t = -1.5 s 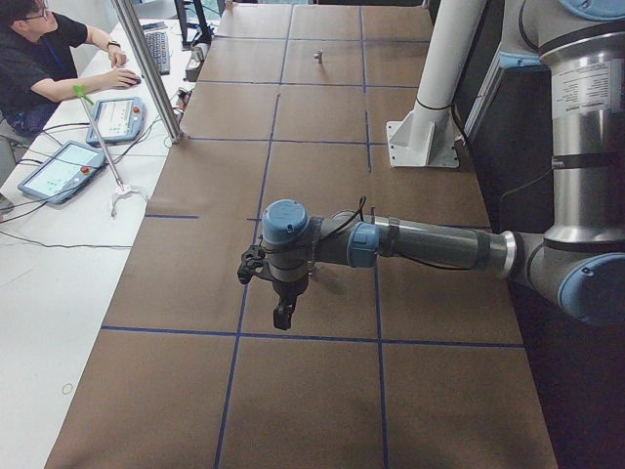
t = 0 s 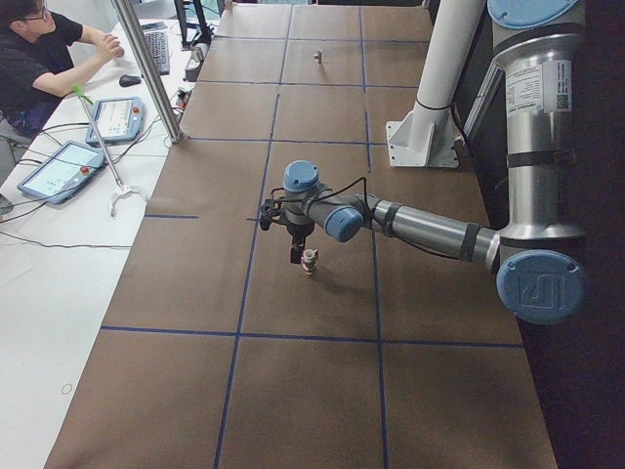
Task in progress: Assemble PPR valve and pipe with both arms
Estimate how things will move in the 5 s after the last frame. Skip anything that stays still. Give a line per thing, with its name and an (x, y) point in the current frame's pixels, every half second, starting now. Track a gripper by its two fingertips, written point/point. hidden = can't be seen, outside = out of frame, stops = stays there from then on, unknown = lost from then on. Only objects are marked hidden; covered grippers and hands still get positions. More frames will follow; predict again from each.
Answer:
white PPR valve: (310, 261) (310, 261) (310, 261) (310, 261) (307, 234) (304, 206) (301, 176) (300, 144) (301, 130) stops
robot's left gripper: (298, 263)/(303, 238) (305, 267)/(310, 242) (307, 269)/(313, 244) (309, 265)/(312, 252) (308, 252)/(309, 243) (302, 221)/(301, 212) (309, 172)/(306, 165) (307, 135)/(302, 130) (305, 127)/(301, 122) (309, 129)/(304, 125) (310, 131)/(303, 123)

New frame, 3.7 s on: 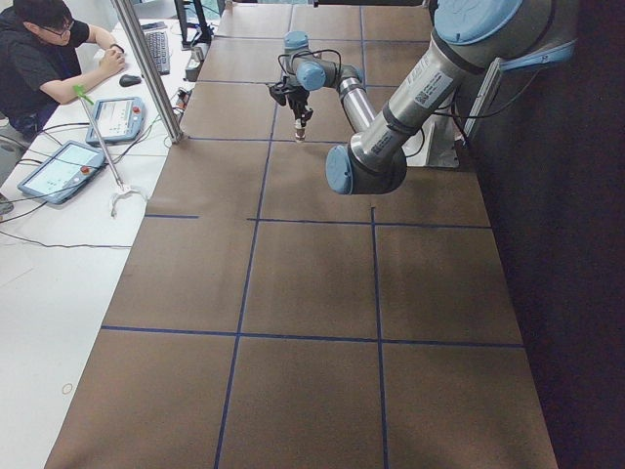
robot's left gripper: (304, 128)/(300, 124) (307, 128)/(303, 124) (309, 130)/(304, 125) (311, 131)/(301, 120) (315, 143)/(310, 127) (312, 177)/(316, 159) (292, 227)/(302, 206) (289, 300)/(301, 272) (294, 342)/(305, 309) stops
robot's right gripper: (314, 9)/(310, 2) (315, 10)/(311, 2) (315, 10)/(311, 2) (315, 10)/(311, 2) (315, 10)/(311, 2) (314, 11)/(310, 3) (312, 13)/(308, 5) (310, 22)/(308, 15) (317, 40)/(314, 31) (316, 51)/(312, 43) (319, 58)/(315, 49)

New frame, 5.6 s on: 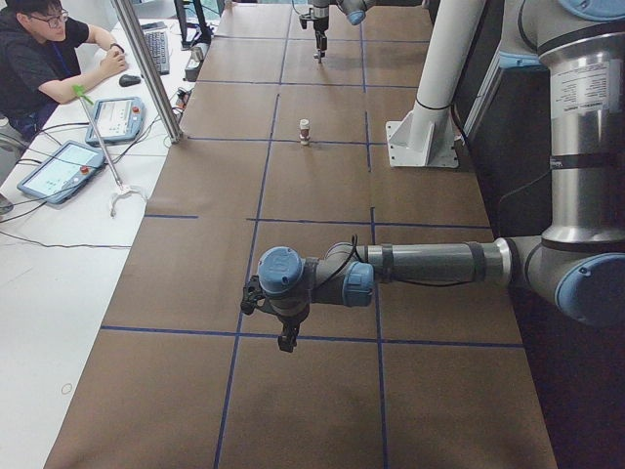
small metal fitting: (318, 57) (318, 57) (314, 58) (308, 59) (306, 69) (307, 84) (308, 99) (307, 107) (305, 109) stops
robot's right gripper: (323, 58)/(319, 50) (321, 58)/(320, 55) (319, 57)/(317, 55) (310, 59)/(309, 57) (312, 75)/(312, 72) (322, 92)/(322, 88) (319, 106)/(318, 102) (316, 109)/(314, 104) (313, 113)/(311, 108) (310, 115)/(308, 110) (309, 118)/(307, 113)

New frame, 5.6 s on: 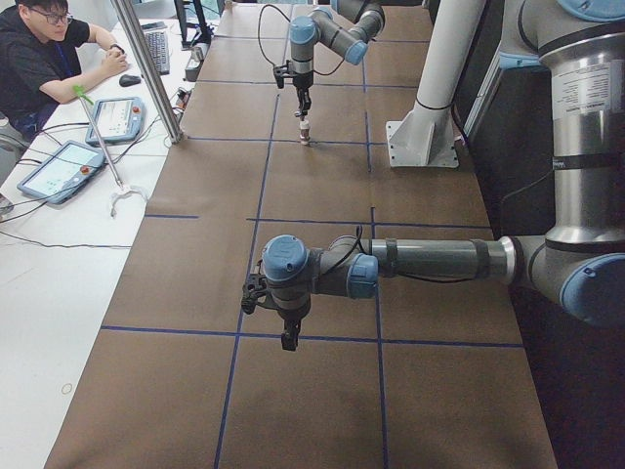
robot's right gripper: (309, 118)/(307, 114) (309, 119)/(307, 115) (311, 121)/(309, 116) (312, 121)/(310, 117) (313, 122)/(311, 117) (313, 123)/(311, 118) (313, 123)/(311, 119) (314, 124)/(312, 119) (316, 126)/(311, 115) (315, 125)/(308, 111) (298, 110)/(293, 96)

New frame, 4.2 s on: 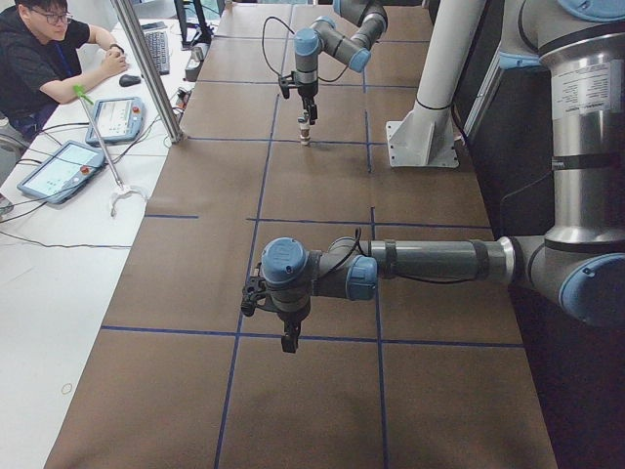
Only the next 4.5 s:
robot's left gripper: (294, 346)/(301, 312) (294, 346)/(301, 312) (294, 347)/(301, 313) (292, 346)/(299, 312) (293, 335)/(299, 300) (293, 338)/(300, 303) (296, 345)/(304, 309) (314, 357)/(319, 320) (321, 362)/(325, 325) (322, 363)/(326, 326)
robot's right gripper: (317, 127)/(310, 113) (308, 119)/(302, 106) (294, 102)/(288, 89) (287, 76)/(280, 66) (294, 49)/(285, 41) (307, 19)/(300, 11) (324, 6)/outside stops

